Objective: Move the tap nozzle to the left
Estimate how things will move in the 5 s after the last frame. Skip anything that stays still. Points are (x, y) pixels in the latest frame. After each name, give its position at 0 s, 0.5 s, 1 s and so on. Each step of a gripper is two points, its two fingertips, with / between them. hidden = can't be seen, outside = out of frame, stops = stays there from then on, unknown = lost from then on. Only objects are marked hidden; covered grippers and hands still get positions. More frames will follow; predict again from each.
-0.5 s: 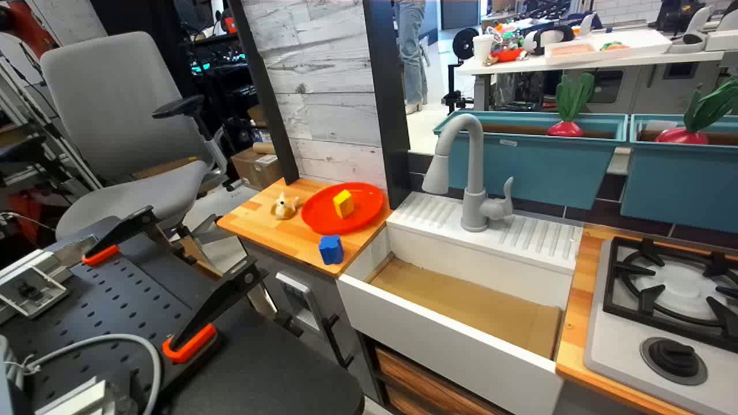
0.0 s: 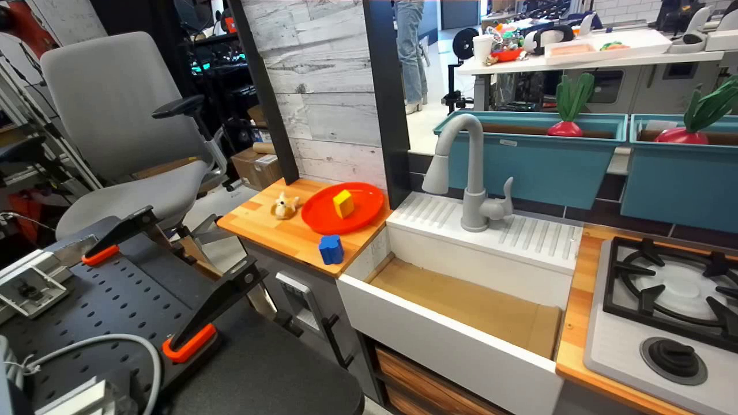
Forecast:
gripper: outside outside outside outside outside (439, 44)/(373, 39) (437, 80)/(377, 69) (443, 149)/(395, 130) (462, 165)/(419, 149) (450, 164)/(434, 158) (445, 162)/(434, 158)

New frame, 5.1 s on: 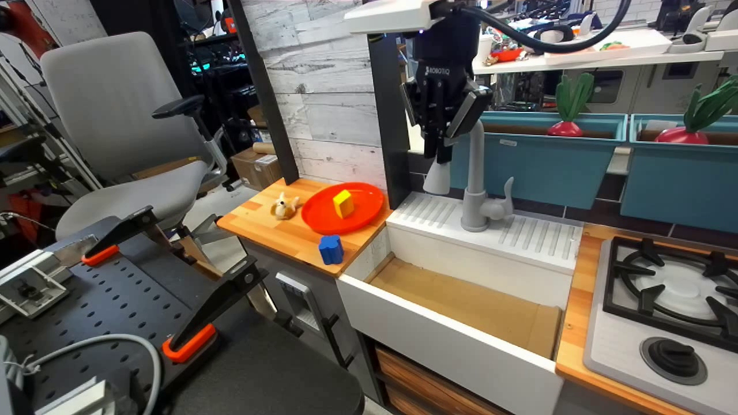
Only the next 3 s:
gripper: (444, 163)/(433, 159) (439, 159)/(429, 154) (431, 154)/(422, 149) (422, 144)/(415, 138) (425, 145)/(416, 137) (438, 164)/(410, 142) (443, 167)/(404, 143)

